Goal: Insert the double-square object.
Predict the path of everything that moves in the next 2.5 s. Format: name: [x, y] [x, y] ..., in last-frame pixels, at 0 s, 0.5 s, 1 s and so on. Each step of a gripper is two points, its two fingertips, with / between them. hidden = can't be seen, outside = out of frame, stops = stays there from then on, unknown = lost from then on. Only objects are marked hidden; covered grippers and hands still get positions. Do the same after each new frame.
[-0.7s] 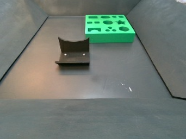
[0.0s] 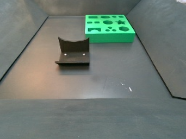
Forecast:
red double-square peg: hidden [99, 2] [97, 5] [96, 7] [95, 9] [93, 11]
robot gripper: outside outside [97, 3]/[95, 1] [94, 6]/[95, 3] [92, 8]/[92, 6] [89, 11]/[90, 8]

